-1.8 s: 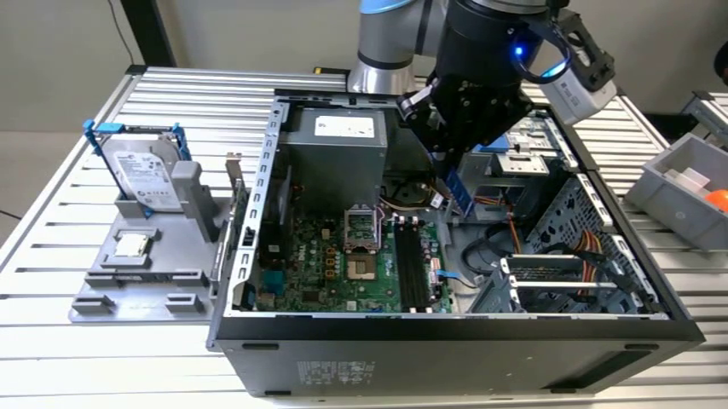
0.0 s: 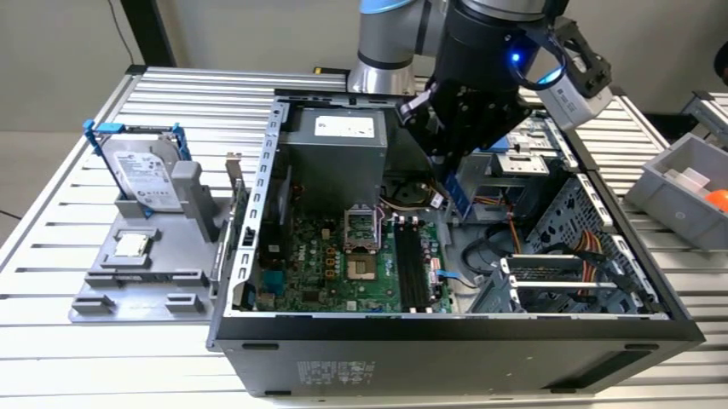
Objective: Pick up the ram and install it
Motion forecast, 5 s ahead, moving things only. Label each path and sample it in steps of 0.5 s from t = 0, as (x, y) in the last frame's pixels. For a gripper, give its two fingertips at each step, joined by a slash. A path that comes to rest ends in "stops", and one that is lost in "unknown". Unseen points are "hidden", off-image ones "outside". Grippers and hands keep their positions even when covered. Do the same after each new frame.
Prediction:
blue RAM stick: (447, 184) (447, 186) (446, 188) (446, 190) (445, 192) (444, 193) (444, 195) (443, 197) stops
gripper: (442, 176)/(442, 176) (442, 177)/(442, 177) (442, 179)/(442, 179) (441, 181)/(441, 181) (441, 182)/(441, 182) (440, 184)/(440, 184) (440, 186)/(440, 186) (440, 188)/(440, 188) stops

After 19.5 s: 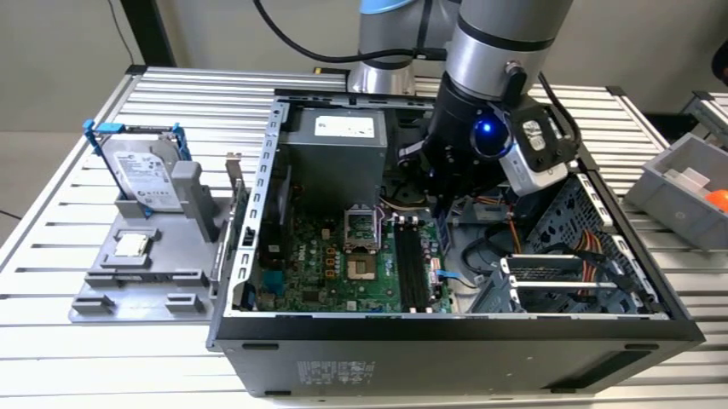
blue RAM stick: (439, 222) (439, 222) (439, 222) (439, 223) (439, 225) (438, 227) (438, 229) (437, 231) (436, 233) stops
gripper: (438, 213)/(438, 213) (438, 213)/(438, 213) (438, 214)/(438, 214) (439, 215)/(439, 215) (438, 216)/(438, 216) (437, 219)/(437, 219) (437, 220)/(437, 220) (436, 222)/(436, 222) stops

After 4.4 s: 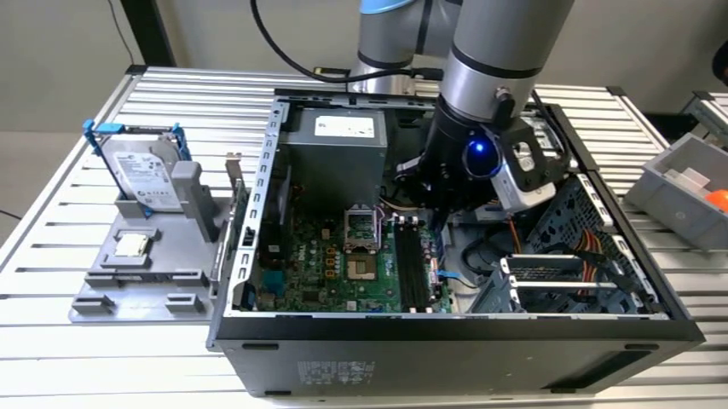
blue RAM stick: (436, 234) (435, 236) (434, 239) (433, 241) (432, 244) (432, 246) (432, 249) (431, 252) (431, 254) stops
gripper: (435, 225)/(435, 225) (434, 226)/(434, 226) (434, 229)/(434, 229) (434, 231)/(434, 231) (433, 233)/(433, 233) (433, 235)/(433, 235) (433, 238)/(433, 238) (433, 241)/(433, 241) (432, 244)/(432, 244) stops

